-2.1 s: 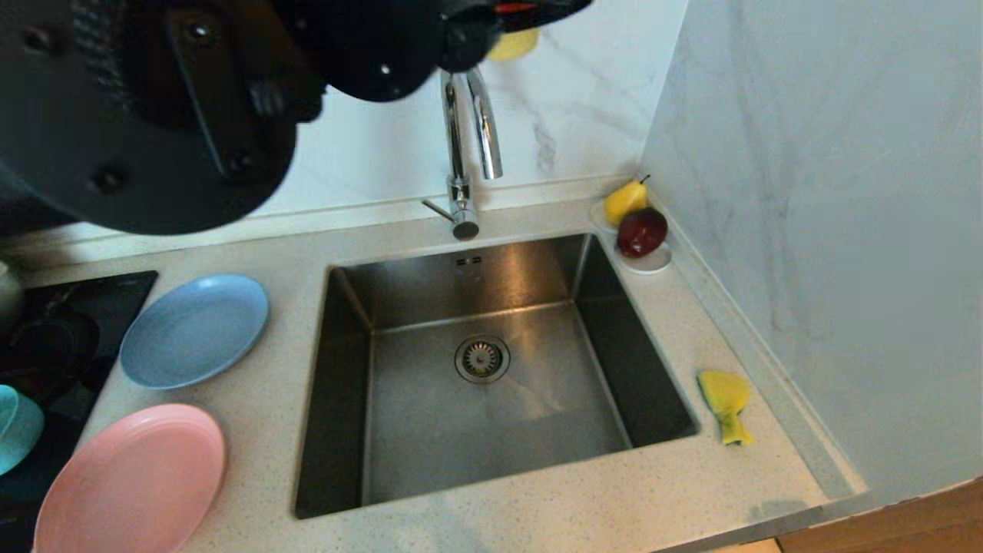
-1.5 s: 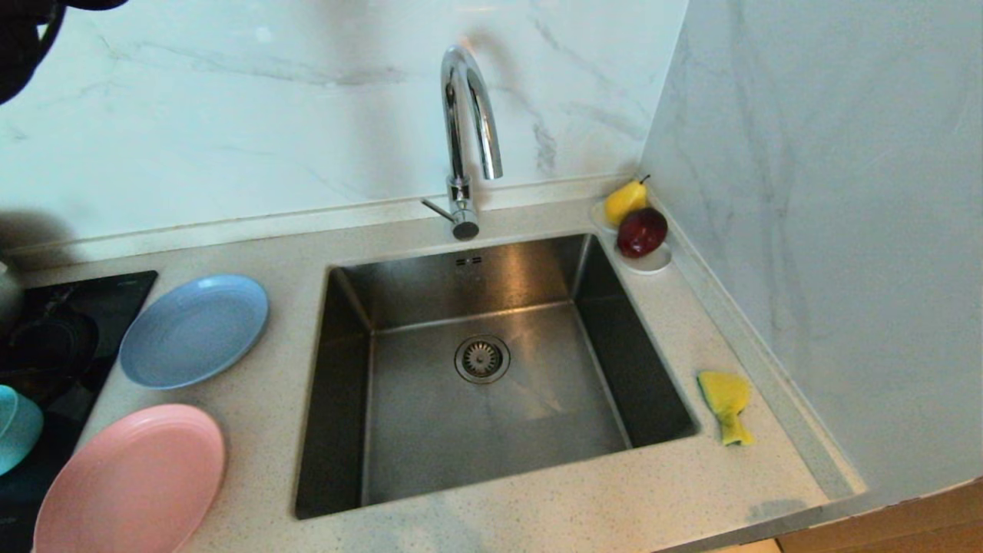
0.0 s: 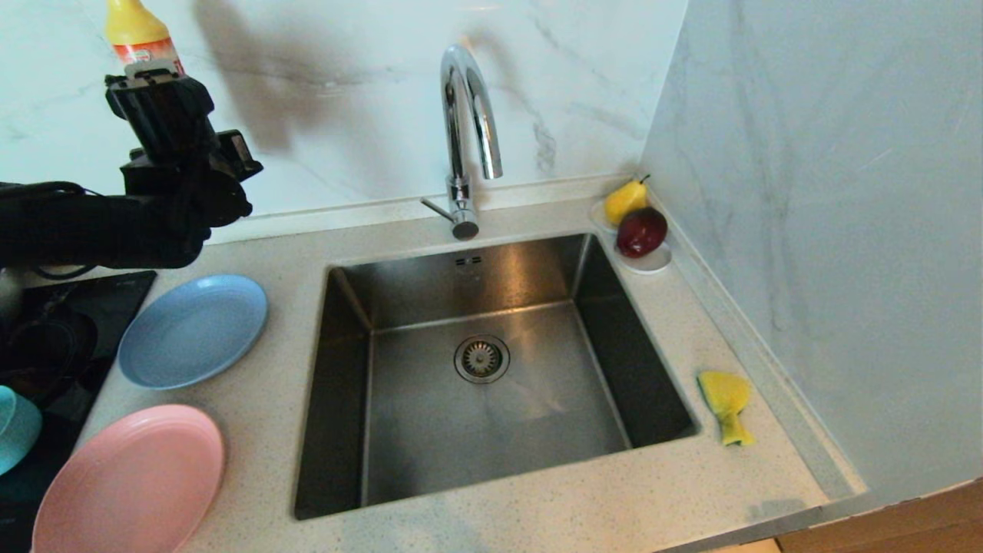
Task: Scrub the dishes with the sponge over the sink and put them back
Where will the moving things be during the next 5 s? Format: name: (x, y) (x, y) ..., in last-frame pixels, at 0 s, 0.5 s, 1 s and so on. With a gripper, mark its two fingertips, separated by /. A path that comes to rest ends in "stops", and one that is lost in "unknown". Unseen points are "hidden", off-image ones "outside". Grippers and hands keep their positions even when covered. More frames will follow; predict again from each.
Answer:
yellow dish soap bottle: (166, 94) (224, 124) (252, 156) (273, 180) (285, 192) (281, 195) (273, 195) (269, 197) (268, 201) stops
robot's left gripper: (172, 151)/(214, 143) (224, 179)/(261, 170) (250, 201)/(283, 191) (263, 220)/(293, 210) (273, 228)/(303, 219) (271, 231)/(299, 221) (267, 229)/(295, 218) (263, 229)/(290, 216) (262, 234)/(289, 221) (263, 235)/(290, 221) (250, 233)/(296, 210)

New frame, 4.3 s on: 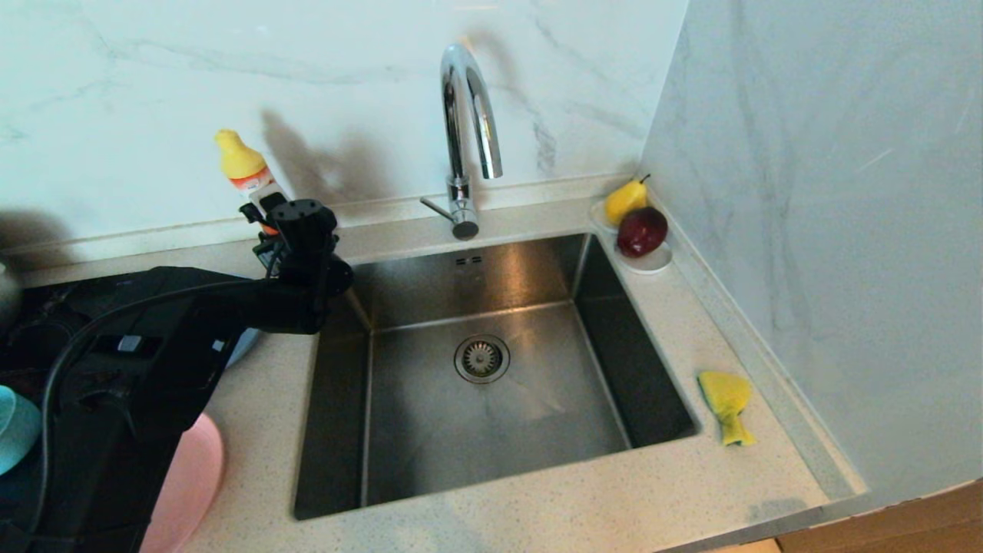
robot's left gripper: (263, 235)/(290, 221) (256, 236)/(295, 217) (234, 213)/(286, 187) (171, 144)/(241, 111) (89, 43)/(142, 25) outside (33, 228)/(35, 228) (210, 255)/(211, 255) (318, 217)/(319, 217) (380, 209)/(381, 209) (396, 200)/(397, 200)

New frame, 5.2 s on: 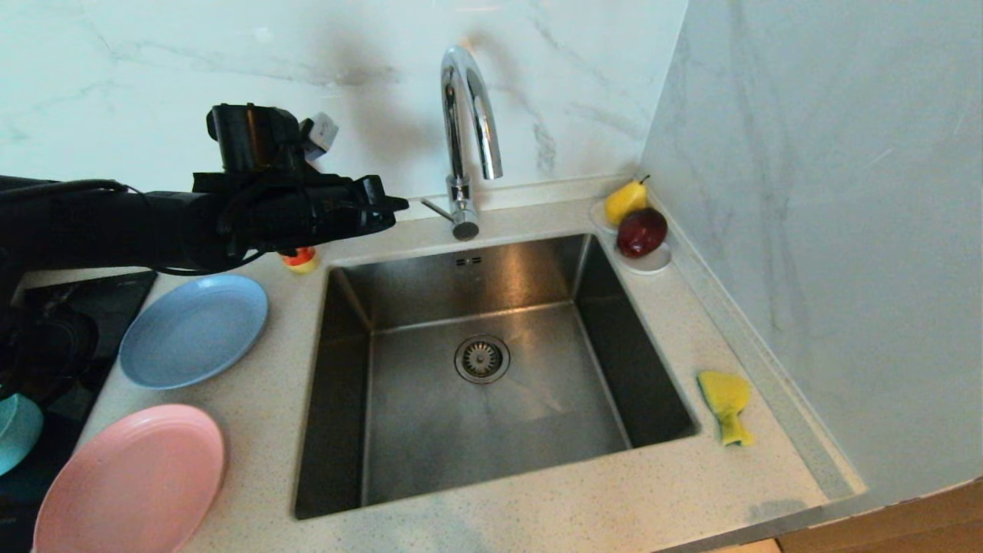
robot's left gripper: (401, 203)/(401, 203) (404, 191)/(404, 191) (406, 184)/(407, 183) (409, 191)/(410, 191) (413, 195)/(414, 194) (418, 193)/(419, 193) (421, 195)/(422, 195) (423, 201)/(424, 201) (432, 211)/(433, 211) (425, 199)/(425, 199) (364, 140)/(365, 139)

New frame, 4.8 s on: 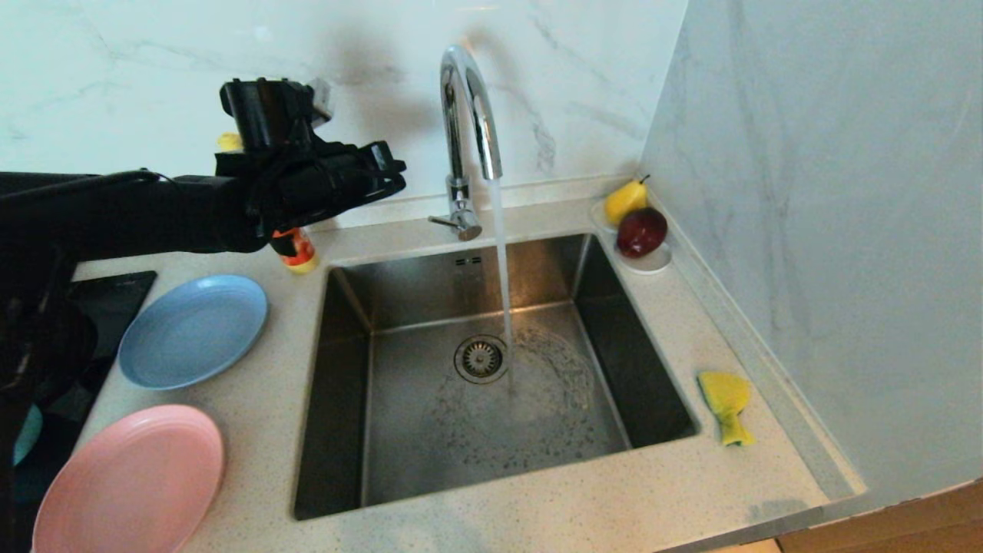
robot's left gripper: (396, 165)/(397, 165) (281, 118)/(283, 118) outside outside outside outside stops

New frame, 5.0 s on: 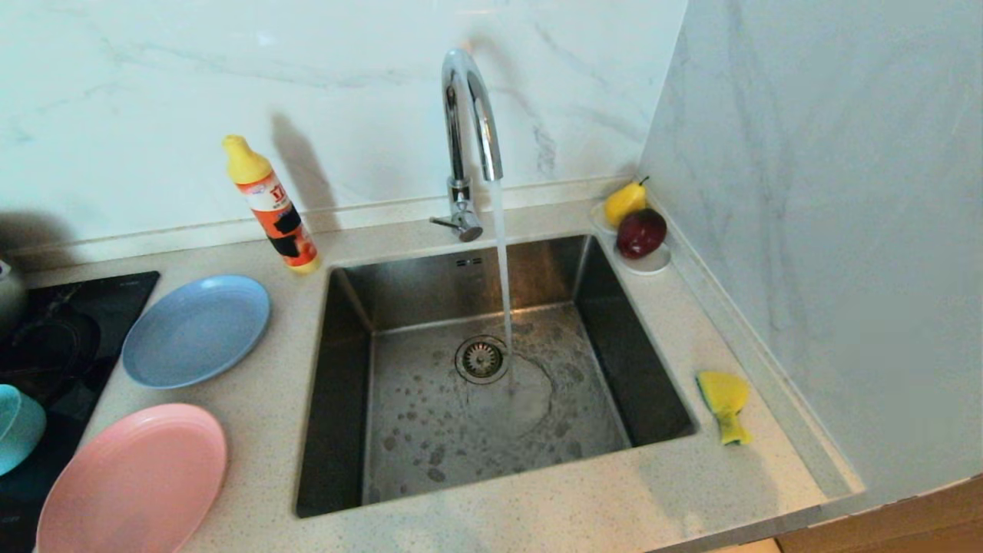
robot's right gripper: outside outside outside outside (959, 333)/(958, 332) (857, 320)/(858, 319) (798, 313)/(800, 313) (780, 343)/(781, 342) (768, 395)/(770, 394) (750, 426)/(751, 426) (711, 446)/(760, 441)

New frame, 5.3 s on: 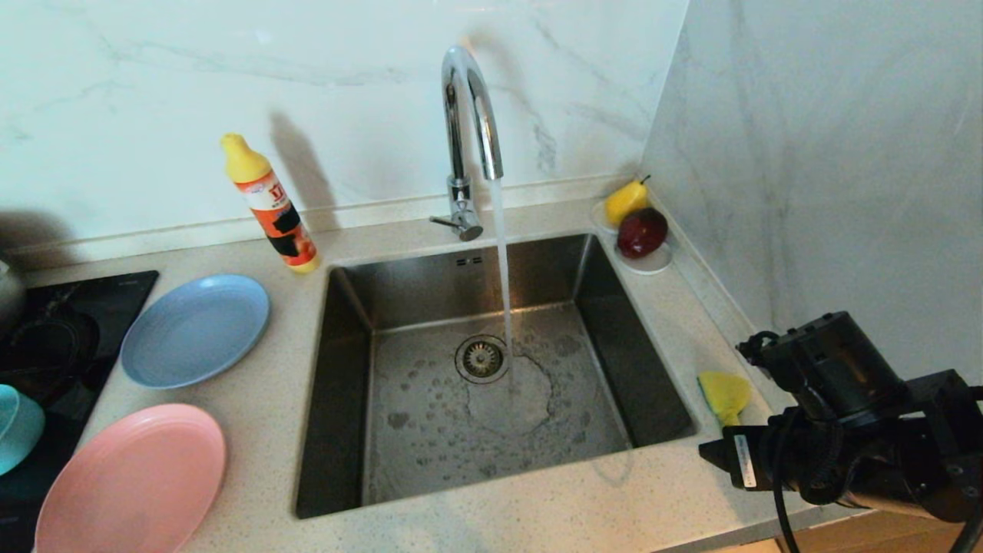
robot's right gripper: (698, 451)/(764, 450) (687, 459)/(767, 464) (674, 434)/(753, 446) (671, 412)/(749, 428) (671, 398)/(747, 416) (671, 398)/(746, 416) (683, 403)/(738, 416) (707, 413)/(709, 413) (706, 408)/(708, 408) (697, 397)/(699, 397) (711, 412)/(713, 412)

